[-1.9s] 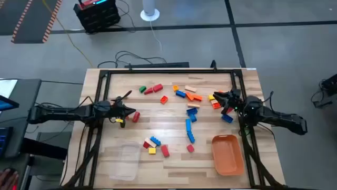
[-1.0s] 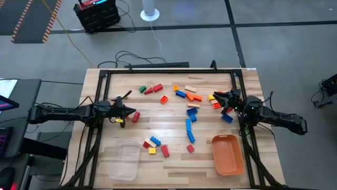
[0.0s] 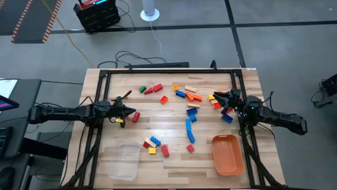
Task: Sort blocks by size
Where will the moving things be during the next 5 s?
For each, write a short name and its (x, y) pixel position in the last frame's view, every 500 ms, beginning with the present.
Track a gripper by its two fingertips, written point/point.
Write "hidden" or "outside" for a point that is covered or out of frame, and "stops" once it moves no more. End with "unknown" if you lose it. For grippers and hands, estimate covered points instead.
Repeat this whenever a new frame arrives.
robot's left gripper: (136, 111)/(136, 111) (136, 111)/(136, 111) (136, 111)/(136, 111) (136, 110)/(136, 110) (136, 102)/(136, 102) (133, 95)/(133, 95) (134, 94)/(134, 94) (132, 93)/(134, 97) stops
robot's right gripper: (213, 95)/(214, 92) (213, 95)/(214, 92) (213, 95)/(214, 92) (213, 94)/(215, 91) (214, 98)/(214, 95) (201, 102)/(202, 98) (197, 107)/(198, 100) (199, 100)/(201, 92) (196, 101)/(199, 93) (197, 102)/(200, 95) (199, 100)/(200, 97)

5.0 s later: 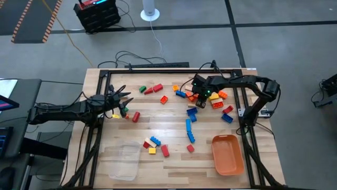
long orange studded brick: (196, 98) (195, 99) hidden hidden hidden (230, 149) stops
robot's left gripper: (131, 93)/(133, 98) (131, 93)/(133, 98) (132, 92)/(134, 96) (134, 98)/(136, 103) (134, 100)/(136, 105) stops
robot's right gripper: (199, 100)/(200, 97) (198, 105)/(199, 101) (209, 127)/(210, 123) (225, 152)/(227, 148) (219, 155)/(224, 149) (190, 146)/(195, 140) (191, 153)/(197, 147) (188, 150)/(194, 144) (188, 150)/(194, 144) (190, 149)/(194, 145) (185, 137)/(188, 133)

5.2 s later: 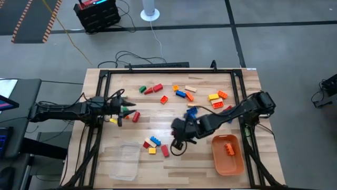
small red block: hidden (155, 127) (153, 118) (152, 111) (152, 111) hidden hidden hidden hidden hidden (125, 153)
robot's left gripper: (136, 105)/(137, 110) (138, 111)/(138, 117) (143, 110)/(143, 115) (151, 105)/(152, 113) (156, 108)/(157, 115) (156, 109)/(157, 111) (154, 111)/(154, 113) (140, 144)/(138, 147) (129, 150)/(129, 154) (127, 143)/(125, 150) (123, 119)/(121, 125)
robot's right gripper: (172, 135)/(174, 129) (152, 130)/(153, 124) (150, 118)/(150, 113) (149, 114)/(149, 110) (149, 114)/(149, 109) (150, 114)/(150, 108) (163, 114)/(163, 108) (173, 112)/(175, 106) (174, 108)/(175, 102) (174, 111)/(175, 104) (175, 122)/(176, 115)

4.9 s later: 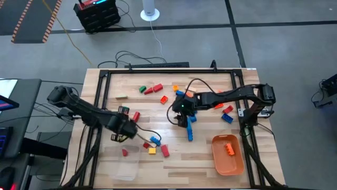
robot's left gripper: (124, 120)/(122, 127) (126, 114)/(122, 119) (127, 113)/(122, 118) (127, 114)/(124, 117) (125, 114)/(124, 116) (126, 132)/(125, 135) (126, 151)/(124, 155) (123, 137)/(121, 144) (118, 140)/(117, 148) (111, 142)/(112, 149) (119, 129)/(118, 136)
robot's right gripper: (174, 119)/(175, 112) (175, 125)/(175, 118) (173, 125)/(173, 118) (173, 125)/(173, 118) (175, 121)/(176, 114) (183, 112)/(184, 105) (182, 112)/(184, 105) stops

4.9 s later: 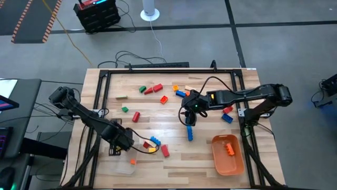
robot's left gripper: (117, 136)/(117, 143) (122, 128)/(120, 135) (113, 131)/(114, 136) (111, 133)/(111, 139) (120, 119)/(119, 125) (123, 106)/(126, 112) (121, 106)/(126, 113) (122, 107)/(126, 114) (123, 108)/(126, 113) (126, 108)/(128, 111) (127, 117)/(129, 121)

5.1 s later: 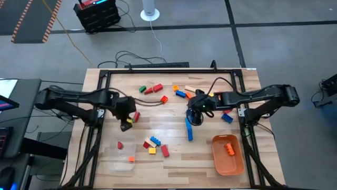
red cylinder block: (136, 117) (136, 117) (136, 117) hidden (136, 117) (134, 116) hidden hidden hidden (165, 104) (166, 106)
robot's left gripper: (130, 120)/(131, 124) (123, 138)/(124, 144) (128, 121)/(131, 128) (132, 111)/(135, 117) (135, 111)/(138, 117) (135, 113)/(138, 119) (136, 114)/(137, 118) (152, 98)/(153, 102) (161, 99)/(161, 104) (169, 102)/(169, 107) (169, 103)/(169, 108)
robot's right gripper: (186, 114)/(187, 106) (185, 119)/(186, 111) (183, 118)/(184, 110) (182, 118)/(183, 110) (183, 118)/(184, 110) (183, 118)/(184, 111) (183, 118)/(184, 111) (182, 116)/(184, 108) (168, 113)/(170, 105) (161, 112)/(163, 104) (162, 110)/(163, 104)

